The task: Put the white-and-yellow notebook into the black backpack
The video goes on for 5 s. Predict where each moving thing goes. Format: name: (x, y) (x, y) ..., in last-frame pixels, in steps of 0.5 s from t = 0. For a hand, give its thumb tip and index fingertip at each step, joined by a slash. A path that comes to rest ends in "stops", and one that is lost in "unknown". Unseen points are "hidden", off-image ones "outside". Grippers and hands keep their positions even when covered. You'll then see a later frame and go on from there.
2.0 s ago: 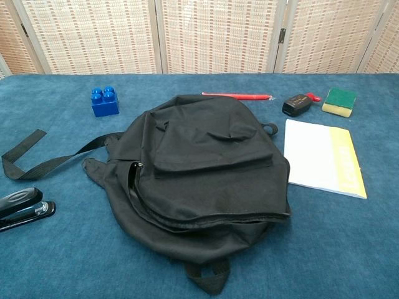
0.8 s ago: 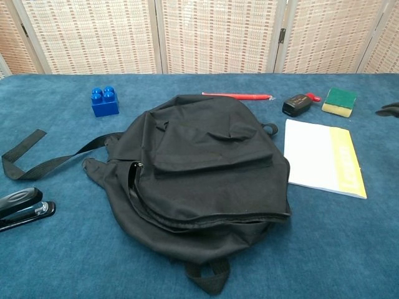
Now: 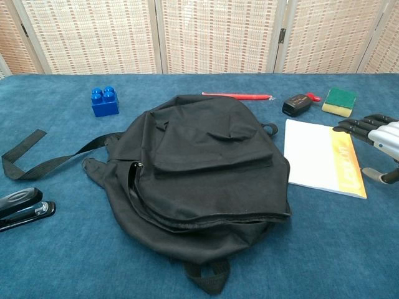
white-and-yellow notebook: (322, 158) (322, 158) (322, 158) (314, 150) (304, 145) (302, 142) (301, 143) (303, 144) (316, 133) (345, 105) (378, 25)
right robot hand: (363, 170)/(334, 129) (362, 173)/(330, 135) (360, 173)/(326, 134) (344, 160)/(313, 119) (329, 151)/(299, 109) (323, 148)/(298, 117) (320, 149)/(306, 133) (322, 150)/(317, 142) (341, 138)/(342, 131) (382, 105)/(383, 96) outside

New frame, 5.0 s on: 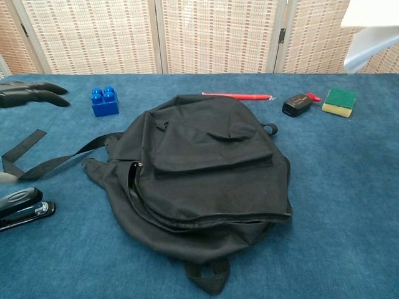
white-and-yellow notebook: (378, 25) (384, 29) (386, 38) (387, 41) (384, 40) (368, 42) (320, 76) (240, 146) (209, 169) (195, 175) (183, 172)
black backpack: (193, 179) (193, 179) (193, 179) (193, 179) (193, 179) (192, 175) (193, 163) (193, 161) (193, 161) stops
left robot hand: (15, 179)/(68, 105) (108, 217)/(168, 154) (145, 225)/(189, 172) (164, 213)/(194, 176) (174, 185)/(180, 170) (170, 133)/(169, 116) (164, 95)/(160, 85) (160, 92)/(156, 84) (160, 92)/(154, 83) (159, 88)/(154, 80) (158, 83)/(153, 76)
right robot hand: outside outside outside outside outside outside outside (284, 140)/(298, 127) (249, 175)/(254, 162) (229, 183)/(233, 174) (211, 184)/(217, 178)

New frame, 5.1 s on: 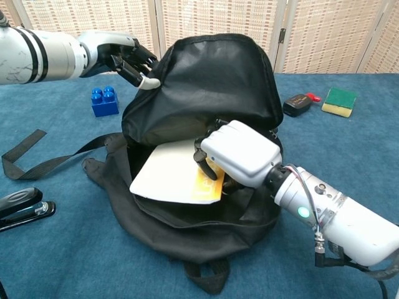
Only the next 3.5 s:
white-and-yellow notebook: (181, 172) (190, 164) (201, 165) (212, 167) (201, 165) (199, 166) hidden hidden
black backpack: (193, 158) (193, 155) (193, 157) (193, 157) (193, 159) (193, 168) (194, 179) (194, 179)
left robot hand: (158, 83)/(153, 75) (155, 79)/(149, 72) (152, 83)/(148, 75) (150, 83)/(146, 76) (148, 87)/(144, 80) (143, 99)/(148, 85) (121, 102)/(136, 74) (92, 88)/(105, 54)
right robot hand: (209, 184)/(214, 178) (219, 176)/(225, 168) (233, 174)/(238, 168) (252, 175)/(252, 162) (266, 177)/(227, 122) (327, 164)/(283, 95) (387, 137)/(357, 56) (398, 118)/(391, 40)

